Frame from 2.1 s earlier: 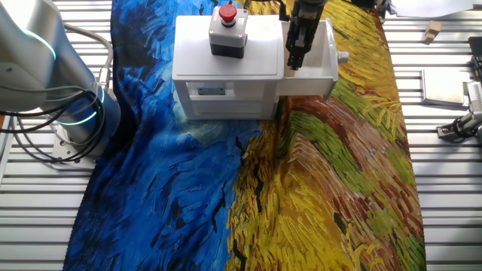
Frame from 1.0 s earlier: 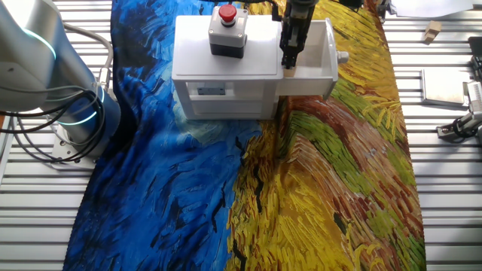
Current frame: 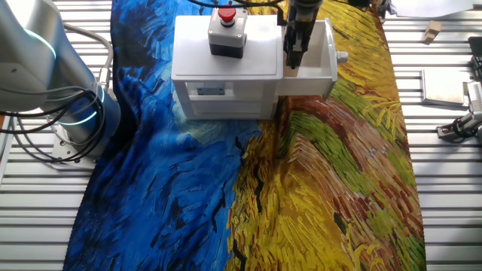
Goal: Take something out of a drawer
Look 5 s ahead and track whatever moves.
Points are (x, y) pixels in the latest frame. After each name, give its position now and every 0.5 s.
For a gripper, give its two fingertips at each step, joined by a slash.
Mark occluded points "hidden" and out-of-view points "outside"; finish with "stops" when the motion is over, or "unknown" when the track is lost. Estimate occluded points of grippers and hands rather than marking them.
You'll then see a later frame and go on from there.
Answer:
wooden block: (286, 63) (286, 63) (288, 59) (290, 55) (291, 53) (291, 53) (291, 53) (296, 52) (297, 51) (304, 49) (307, 47)
gripper: (292, 45)/(291, 66) (291, 46)/(291, 67) (292, 45)/(294, 65) (294, 37)/(298, 57) (295, 37)/(298, 58) (294, 37)/(298, 58) (294, 37)/(298, 58) (300, 41)/(304, 62) (300, 40)/(309, 60) (304, 37)/(313, 57) (308, 33)/(320, 53)

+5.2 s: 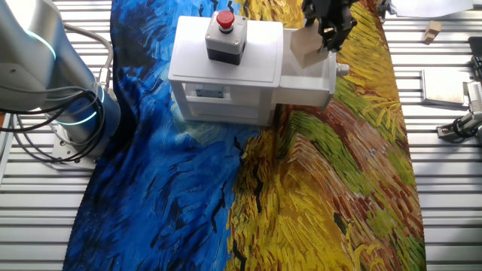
wooden block: (308, 47) (308, 47) (311, 52) (317, 63) (318, 58) (319, 54) (320, 55) (318, 81) (316, 90) (316, 90) (318, 111)
gripper: (307, 32)/(320, 52) (307, 32)/(320, 52) (312, 38)/(324, 58) (316, 49)/(331, 68) (318, 39)/(333, 58) (318, 39)/(331, 59) (319, 44)/(333, 64) (314, 71)/(332, 91) (312, 74)/(330, 94) (314, 74)/(329, 95) (316, 100)/(333, 122)

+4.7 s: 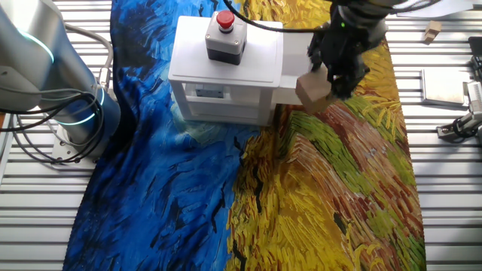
wooden block: (316, 90) (319, 126) (316, 146) (316, 148) (319, 160) (316, 169) (316, 170) (315, 175) (313, 180) (310, 185) (306, 186)
gripper: (314, 77)/(329, 98) (315, 116)/(333, 138) (313, 130)/(332, 152) (313, 130)/(330, 154) (316, 151)/(333, 173) (313, 159)/(329, 180) (311, 159)/(328, 180) (311, 164)/(326, 185) (309, 171)/(325, 191) (306, 175)/(322, 193) (303, 176)/(319, 194)

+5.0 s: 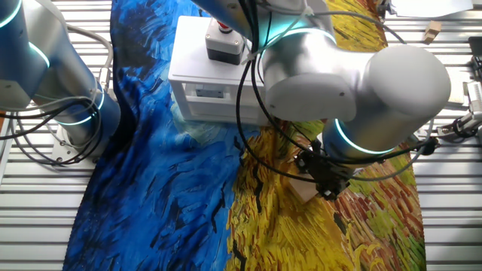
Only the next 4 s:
gripper: (303, 176)/(319, 194) (303, 176)/(318, 195) (304, 175)/(320, 194) (303, 159)/(328, 187) (305, 153)/(322, 177) (310, 163)/(313, 167) (315, 166)/(315, 166) (337, 174)/(337, 174) (342, 177)/(342, 177)

